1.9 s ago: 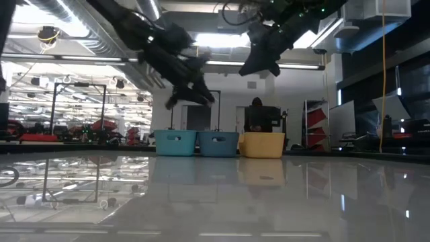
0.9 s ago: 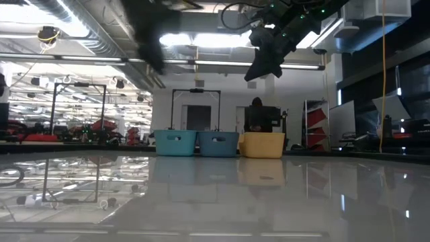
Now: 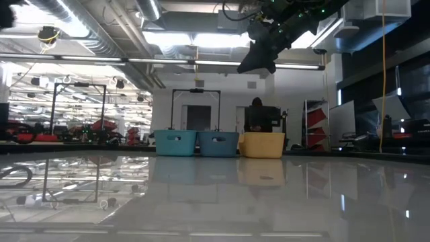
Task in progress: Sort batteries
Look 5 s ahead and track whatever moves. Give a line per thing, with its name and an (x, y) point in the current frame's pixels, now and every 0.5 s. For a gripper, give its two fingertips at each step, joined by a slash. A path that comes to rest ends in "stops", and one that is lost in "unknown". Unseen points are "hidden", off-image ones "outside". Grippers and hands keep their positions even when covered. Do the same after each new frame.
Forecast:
robot's left gripper: outside outside outside outside outside outside (110, 64)/(110, 63) outside outside outside outside
robot's right gripper: (238, 70)/(238, 70) (238, 70)/(238, 70) (238, 70)/(238, 70) (238, 70)/(238, 70) (238, 70)/(238, 70) (238, 70)/(238, 70) (237, 62)/(237, 62) (219, 1)/(217, 8) outside/(213, 9) outside/(211, 3) outside/(210, 11)

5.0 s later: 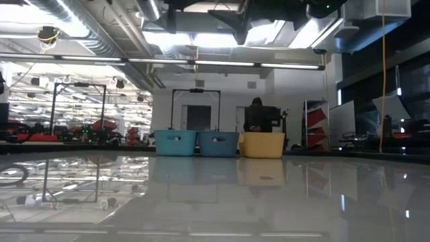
dark cylindrical battery: hidden hidden (215, 2) (221, 16) (251, 76) (262, 121) hidden hidden hidden hidden hidden
robot's left gripper: outside outside (214, 3)/outside (204, 20)/(211, 1) (165, 43)/(174, 27) (158, 51)/(169, 38) (158, 51)/(168, 37) (113, 70)/(116, 53) outside outside outside
robot's right gripper: outside/(210, 11) outside/(211, 7) (213, 0)/(212, 3) (215, 9)/(214, 11) (241, 72)/(242, 74) (258, 118)/(259, 118) (257, 127)/(263, 130) (242, 103)/(248, 108) (219, 65)/(224, 72) (219, 64)/(223, 71) (216, 59)/(220, 68)

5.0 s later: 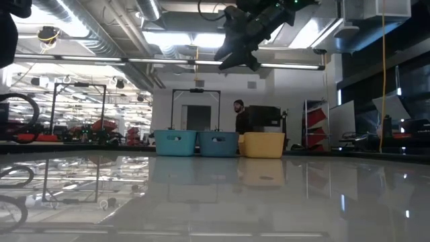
dark cylindrical battery: hidden hidden hidden hidden hidden hidden hidden hidden (4, 159) (27, 162) (44, 163)
robot's left gripper: outside outside outside outside outside outside outside outside outside (4, 129)/(19, 121) (25, 176)/(52, 172)

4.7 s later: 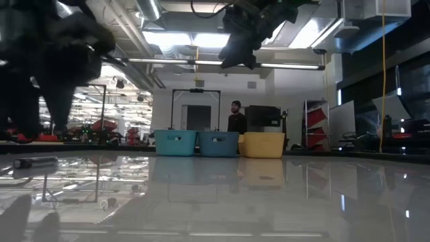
dark cylindrical battery: (36, 163) (50, 164) (44, 163) (125, 87) (163, 34) hidden hidden hidden hidden (234, 63) (251, 118)
robot's left gripper: (33, 137)/(58, 126) (31, 183)/(56, 184) (52, 182)/(57, 182) (119, 112)/(121, 111) (182, 12)/(183, 10) outside outside outside outside (154, 47)/(161, 36) (144, 54)/(152, 43)
robot's right gripper: (221, 57)/(223, 66) (226, 60)/(226, 69) (228, 62)/(227, 69) (226, 47)/(223, 57) outside outside outside outside outside (213, 33)/(213, 34) (244, 117)/(245, 117)

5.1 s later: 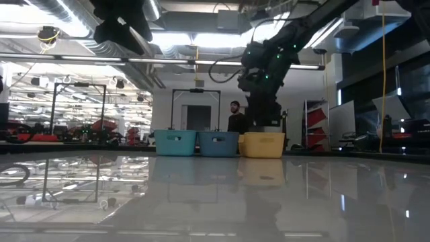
robot's left gripper: (143, 54)/(151, 43) (139, 52)/(147, 39) (37, 72)/(32, 58) outside outside outside outside outside outside outside outside
robot's right gripper: (246, 122)/(247, 123) (248, 131)/(253, 133) (244, 97)/(249, 101) (242, 66)/(246, 71) (239, 63)/(243, 68) (240, 63)/(244, 69) (240, 63)/(244, 69) (240, 63)/(244, 69) (240, 62)/(244, 69) (239, 62)/(243, 68) (236, 59)/(240, 65)

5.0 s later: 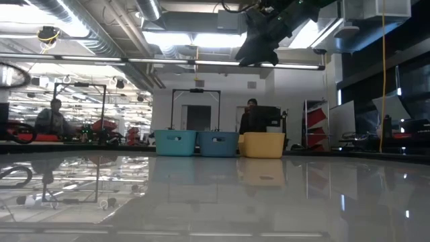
dark cylindrical battery: hidden (38, 44) (154, 19) (184, 5) (192, 6) (198, 8) (199, 10) (198, 11) (207, 25) (216, 40) (222, 50)
robot's left gripper: outside outside (160, 23)/(160, 22) (182, 7)/(183, 6) (199, 11)/(200, 10) (200, 11)/(200, 9) (199, 14)/(199, 12) (198, 16)/(198, 14) (198, 15)/(198, 13) (192, 35)/(196, 20) (149, 70)/(157, 56)
robot's right gripper: (236, 59)/(240, 65) (228, 41)/(230, 50) outside/(205, 3) outside/(202, 6) outside/(197, 2) outside/(194, 4) outside/(185, 8) outside/(186, 1) outside outside (233, 79)/(234, 81)

